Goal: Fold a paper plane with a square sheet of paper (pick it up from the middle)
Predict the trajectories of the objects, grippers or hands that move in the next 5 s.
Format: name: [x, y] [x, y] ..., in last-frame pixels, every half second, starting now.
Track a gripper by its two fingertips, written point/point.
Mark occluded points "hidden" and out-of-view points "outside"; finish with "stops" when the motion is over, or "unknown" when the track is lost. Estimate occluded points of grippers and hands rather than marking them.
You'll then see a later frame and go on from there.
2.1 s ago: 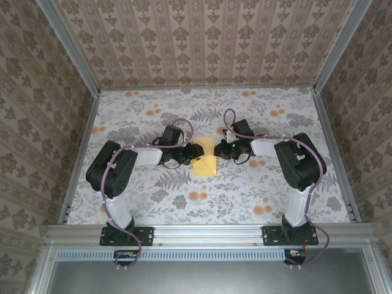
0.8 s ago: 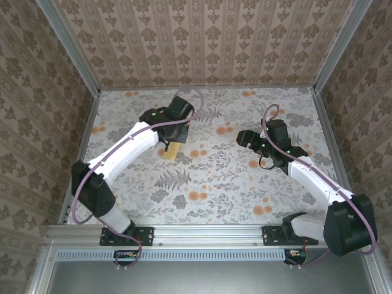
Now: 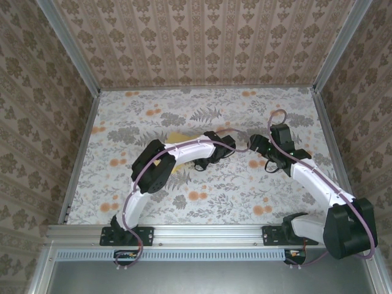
yellow sheet of paper: [179, 151] [182, 154] [185, 156] stops
robot's left gripper: [188, 154]/[190, 156] [195, 161]/[201, 165] [196, 164]/[206, 166] [199, 165]/[205, 166] [199, 165]/[202, 165] [182, 158]/[189, 157] [157, 169]/[171, 161] [162, 165]/[175, 157] [156, 168]/[171, 160] [156, 168]/[171, 160] [170, 160]/[181, 152]
robot's right gripper: [252, 142]/[267, 150] [254, 143]/[269, 151] [248, 146]/[262, 154] [218, 153]/[223, 156] [208, 154]/[210, 155] stops

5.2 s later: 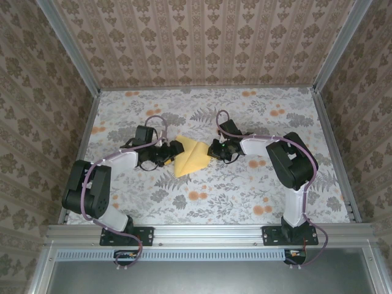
yellow sheet of paper: [188, 156] [191, 159] [195, 161] [197, 162] [200, 162] stops
robot's left gripper: [174, 159]/[184, 151] [190, 163]/[200, 158] [189, 160]/[198, 156] [158, 161]/[166, 155] [158, 164]/[166, 157] [174, 162]/[181, 158] [195, 159]/[198, 158] [193, 164]/[195, 164] stops
robot's right gripper: [209, 155]/[210, 156] [210, 152]/[212, 153] [211, 146]/[213, 147] [182, 164]/[182, 164] [186, 171]/[186, 171] [199, 168]/[205, 168] [215, 163]/[224, 166] [214, 164]/[222, 168] [212, 175]/[218, 178] [210, 177]/[216, 179] [208, 177]/[213, 180]

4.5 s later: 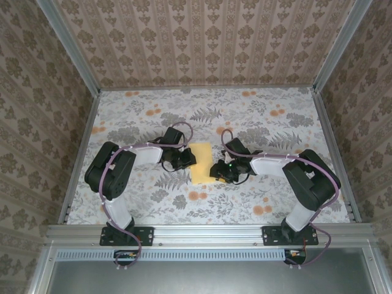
robot's left gripper: [193, 165]/[194, 164] [193, 165]/[195, 164] [193, 165]/[195, 164] [194, 164]/[195, 164] [194, 163]/[197, 162] [195, 163]/[196, 162] [194, 164]/[195, 164] [192, 156]/[194, 155] [191, 159]/[192, 159] stops
robot's right gripper: [210, 177]/[216, 179] [208, 177]/[213, 180] [205, 169]/[209, 172] [209, 174]/[212, 176] [214, 178]/[214, 178] [214, 177]/[214, 177] [206, 169]/[206, 169] [202, 169]/[202, 169] [201, 168]/[201, 168] [199, 165]/[199, 165] [198, 166]/[198, 166]

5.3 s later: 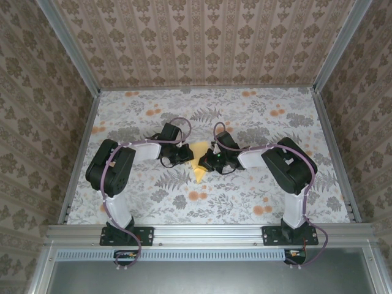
robot's left gripper: [191, 159]/[192, 159] [191, 159]/[192, 159] [190, 160]/[192, 159] [178, 154]/[182, 153] [191, 160]/[192, 159] [193, 165]/[193, 165] [192, 166]/[192, 166] [192, 165]/[192, 165] [192, 163]/[192, 163] [198, 169]/[198, 169] [199, 172]/[199, 172]

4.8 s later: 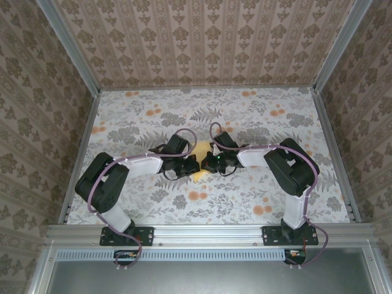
robot's left gripper: [199, 171]/[199, 171] [197, 177]/[197, 177] [196, 179]/[196, 179] [194, 178]/[194, 178] [197, 179]/[197, 179] [196, 179]/[196, 179] [196, 179]/[196, 179] [196, 179]/[196, 179] [196, 179]/[196, 179] [191, 185]/[191, 185] [198, 174]/[198, 174]
robot's right gripper: [202, 169]/[202, 169] [202, 169]/[202, 169] [202, 169]/[202, 169] [202, 169]/[202, 169] [202, 169]/[202, 169] [201, 173]/[201, 173] [205, 169]/[205, 169] [217, 156]/[217, 156] [203, 167]/[203, 167] stops

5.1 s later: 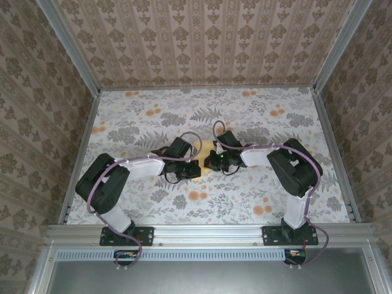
yellow sheet of paper: [203, 158] [204, 158] [204, 158] [204, 158] [204, 158] [204, 158] [204, 158] [203, 158] [207, 155] [213, 151] [212, 153]
robot's left gripper: [199, 175]/[199, 175] [197, 176]/[197, 176] [197, 175]/[198, 175] [198, 162]/[200, 162] [195, 166]/[195, 166] [195, 166]/[195, 166] [195, 166]/[195, 166] [195, 166]/[195, 166] [185, 160]/[194, 157] [193, 154]/[207, 158] [202, 155]/[212, 163]
robot's right gripper: [204, 166]/[205, 167] [205, 167]/[205, 167] [219, 154]/[222, 155] [217, 158]/[225, 162] [214, 161]/[221, 165] [213, 159]/[218, 162] [209, 158]/[213, 161] [205, 157]/[208, 159] [211, 156]/[211, 156] [219, 156]/[219, 156] [215, 156]/[215, 156]

